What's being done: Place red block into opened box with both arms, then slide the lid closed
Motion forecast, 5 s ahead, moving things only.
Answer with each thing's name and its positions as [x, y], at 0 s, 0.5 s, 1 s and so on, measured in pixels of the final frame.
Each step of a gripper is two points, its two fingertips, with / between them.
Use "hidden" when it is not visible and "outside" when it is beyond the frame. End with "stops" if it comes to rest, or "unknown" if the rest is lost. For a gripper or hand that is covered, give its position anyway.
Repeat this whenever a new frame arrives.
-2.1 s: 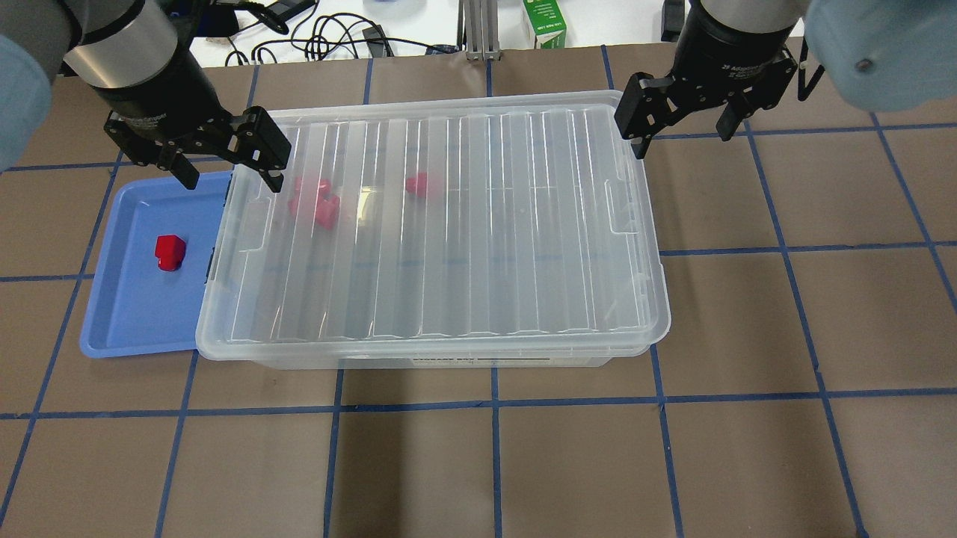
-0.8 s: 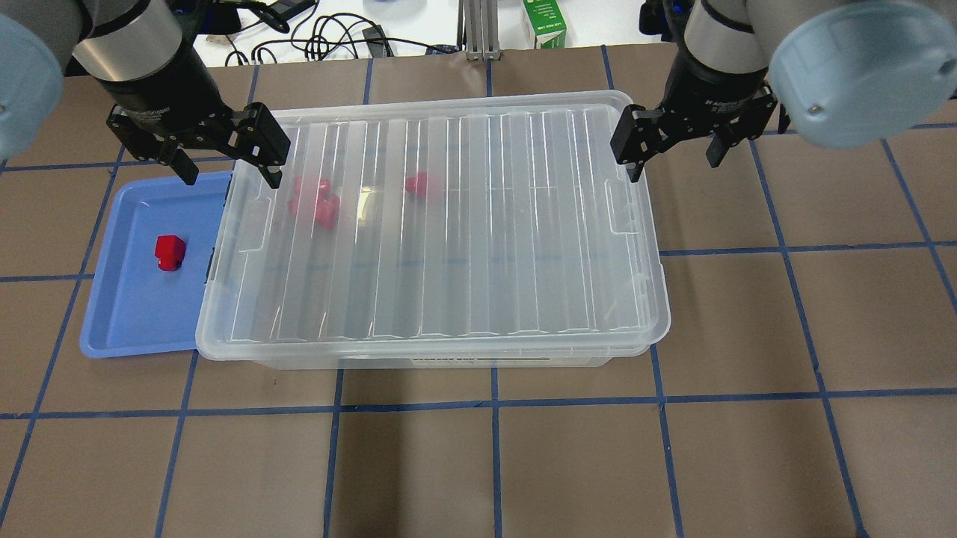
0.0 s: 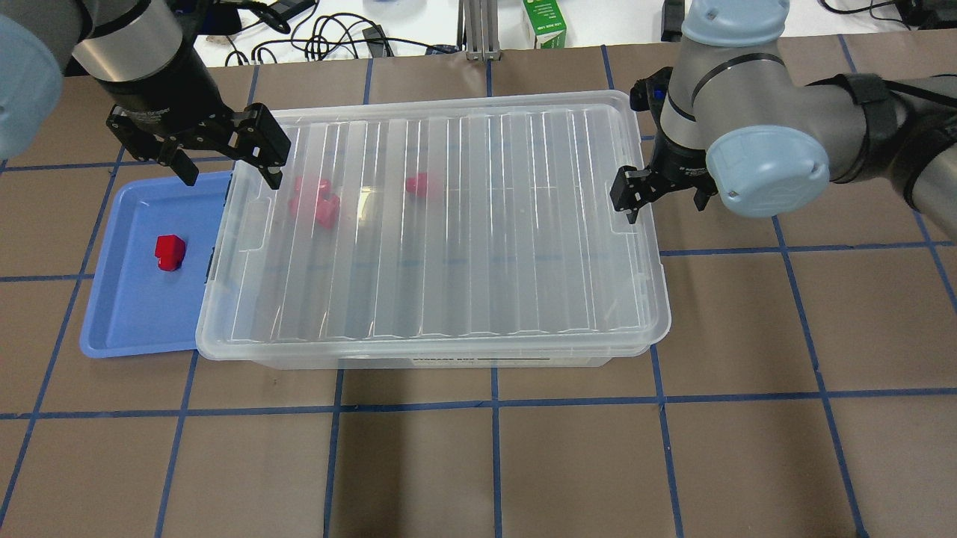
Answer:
clear plastic lid: [435, 221] [474, 217] [526, 212] [555, 211] [570, 211] stops
red block: [169, 253] [169, 253] [169, 253] [169, 253] [169, 253] [169, 253] [169, 253] [169, 253] [168, 255] [143, 237] [167, 221]
robot's left gripper: [198, 180]/[274, 183] [189, 180]/[267, 183] [130, 186]/[205, 183] [88, 214]/[147, 206] [108, 242]/[156, 235] [123, 239]/[169, 233] [142, 245]/[187, 239] [155, 244]/[198, 239] [166, 255]/[186, 253] [149, 246]/[167, 244] [134, 182]/[154, 181]
robot's right gripper: [632, 216]/[694, 205] [683, 208]/[749, 199] [733, 200]/[802, 196] [764, 197]/[834, 190] [779, 195]/[850, 187] [784, 170]/[859, 160] [717, 107]/[801, 96] [641, 123]/[727, 122] [635, 129]/[721, 128] stops

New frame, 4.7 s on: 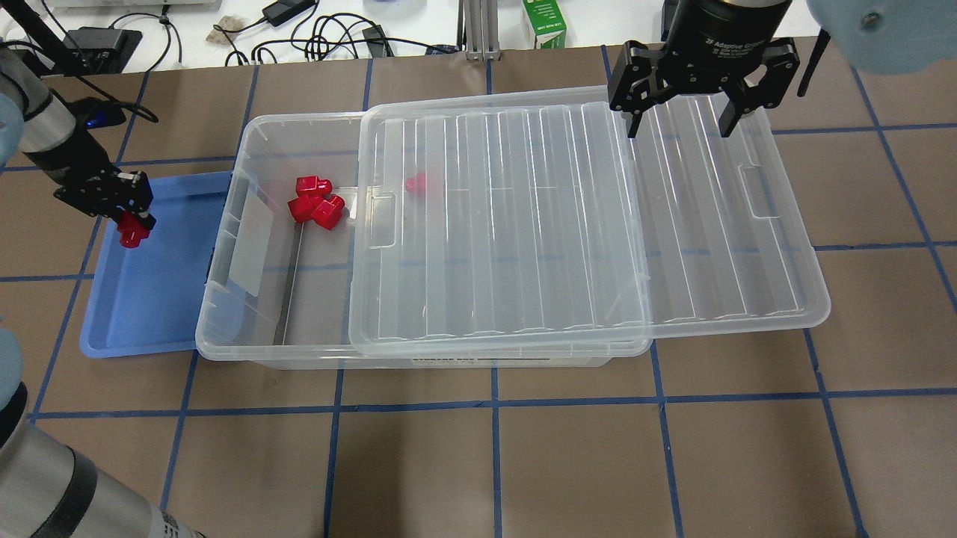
red block: [133, 229] [183, 218] [232, 207] [273, 218] [296, 244] [305, 265] [312, 275] [326, 285] stops
robot's left gripper: [133, 228]/[151, 226] [160, 173]/[181, 172] [240, 199]/[262, 198] [277, 218]/[298, 218] [292, 245]/[312, 244] [300, 264]/[320, 263] [304, 273]/[324, 272] [299, 274]/[329, 271] [279, 258]/[334, 253] [256, 228]/[315, 223] [217, 185]/[286, 179]
robot's right gripper: [633, 131]/[718, 131] [633, 132]/[718, 132] [635, 132]/[720, 131] [636, 132]/[721, 131] [636, 132]/[721, 132] [635, 131]/[720, 131] [636, 131]/[720, 130] [639, 131]/[724, 130] [650, 122]/[735, 123] [714, 103]/[801, 105] [805, 115]/[888, 110]

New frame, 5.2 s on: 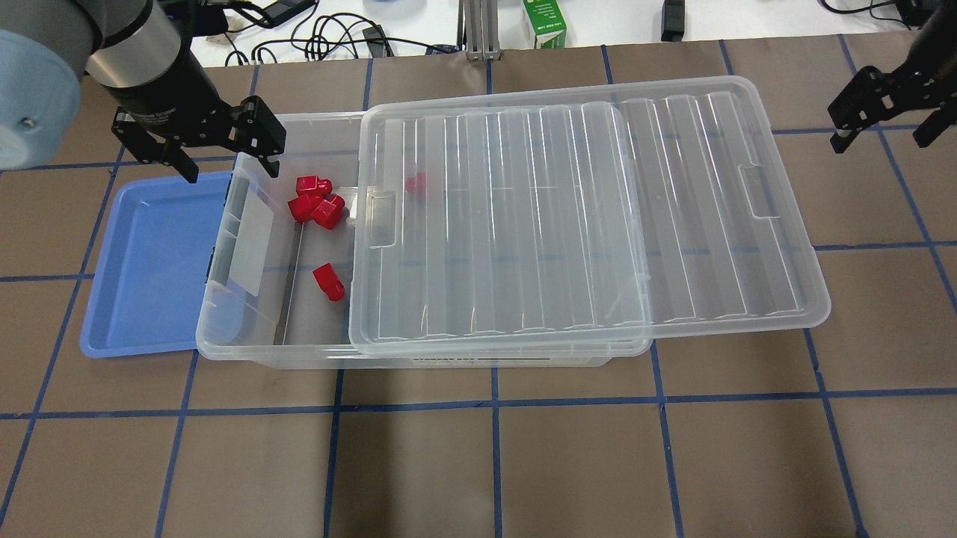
clear plastic lid: [573, 211] [573, 211] [561, 211] [528, 211] [482, 212] [459, 214] stops
robot's right gripper: [836, 144]/[914, 138] [816, 197]/[884, 192] [794, 207]/[859, 204] [746, 205]/[810, 202] [697, 202]/[760, 201] [677, 189]/[742, 188] [704, 136]/[781, 133] [656, 145]/[738, 142] [644, 142]/[727, 142] [646, 150]/[730, 150] [648, 152]/[732, 151]

